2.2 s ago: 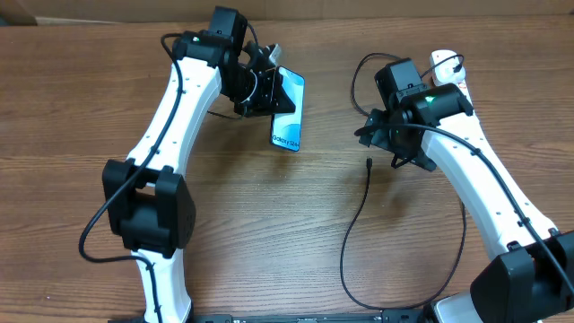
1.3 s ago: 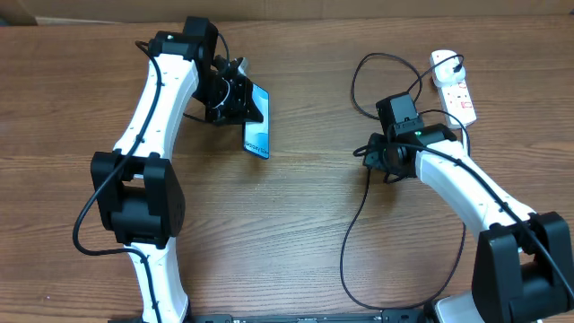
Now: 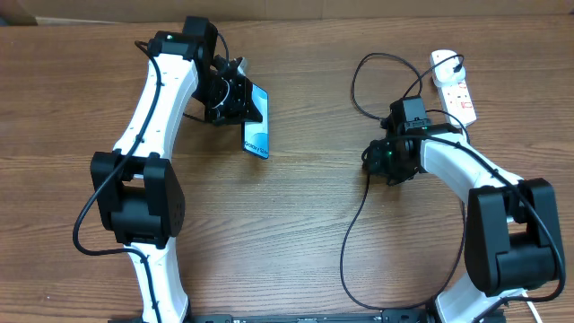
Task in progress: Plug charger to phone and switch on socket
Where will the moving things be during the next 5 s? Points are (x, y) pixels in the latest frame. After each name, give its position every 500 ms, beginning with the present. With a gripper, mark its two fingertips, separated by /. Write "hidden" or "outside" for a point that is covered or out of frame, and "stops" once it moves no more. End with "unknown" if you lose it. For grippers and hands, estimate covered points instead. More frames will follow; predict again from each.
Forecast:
Galaxy smartphone: (256, 119) (256, 119) (256, 119) (268, 106) (287, 88) (290, 78) (288, 64) (273, 52) (266, 49) (269, 50) (272, 52)
black charger cable: (351, 226) (351, 226) (349, 226) (338, 226) (320, 226) (316, 223) (304, 218) (290, 210) (283, 206) (279, 204) (274, 203)
robot's left gripper: (259, 120)/(259, 120) (258, 120)/(259, 120) (258, 120)/(259, 120) (273, 106)/(274, 106) (293, 85)/(293, 85) (295, 75)/(295, 75) (295, 67)/(295, 67) (268, 46)/(268, 46) (268, 46)/(268, 46) (271, 47)/(271, 47) (277, 49)/(277, 49)
robot's right gripper: (366, 167)/(375, 170) (366, 169)/(371, 170) (368, 170)/(368, 170) (348, 173)/(348, 173) (320, 164)/(320, 164) (320, 161)/(320, 161) (314, 124)/(314, 124) (285, 137)/(285, 137) (286, 119)/(286, 119) (282, 114)/(282, 114) (278, 115)/(278, 115)

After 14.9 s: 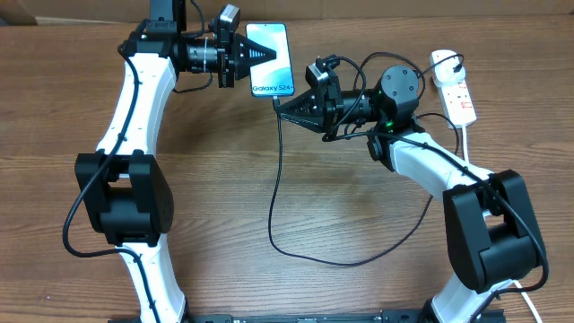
Galaxy smartphone: (270, 60) (270, 63) (270, 65) (270, 64) (238, 66) (224, 71) (215, 77) (206, 83) stops
black charger cable: (273, 202) (273, 202) (269, 203) (262, 205) stops
robot's left gripper: (274, 57)/(274, 57) (274, 61)/(274, 61) (274, 61)/(274, 61) (274, 61)/(274, 61) (245, 62)/(245, 62) (209, 79)/(209, 79) (209, 79)/(209, 79) (209, 83)/(209, 83) stops
robot's right gripper: (281, 112)/(281, 112) (281, 114)/(281, 114) (281, 115)/(281, 115) (280, 114)/(280, 114) (280, 118)/(282, 128) (286, 113)/(297, 129) (305, 86)/(332, 98) (279, 99)/(307, 105) (269, 115)/(287, 118) (272, 115)/(284, 118) (274, 121)/(282, 122)

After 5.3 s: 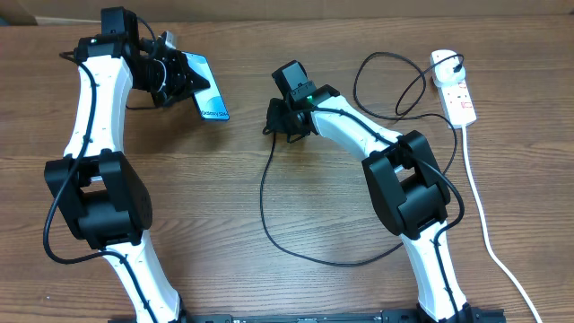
Galaxy smartphone: (205, 86) (212, 75) (220, 61) (229, 51) (237, 46) (238, 44) (234, 43) stops
black charger cable: (261, 205) (269, 211) (277, 212) (277, 206) (269, 197) (264, 191) (262, 189) (260, 188) stops
robot's left gripper: (206, 86)/(207, 86) (211, 82)/(211, 81) (226, 55)/(226, 55) (230, 47)/(230, 47) (244, 42)/(244, 42) (241, 40)/(242, 40) (238, 40)/(238, 39) (233, 39)/(233, 38) stops
robot's right gripper: (276, 124)/(276, 124) (280, 126)/(280, 126) (273, 124)/(273, 124) (268, 120)/(268, 120) (262, 105)/(262, 105) (259, 96)/(259, 96) (258, 93)/(258, 93) (257, 91)/(257, 91) (255, 93)/(255, 93) (248, 94)/(248, 94) (255, 87)/(255, 87)

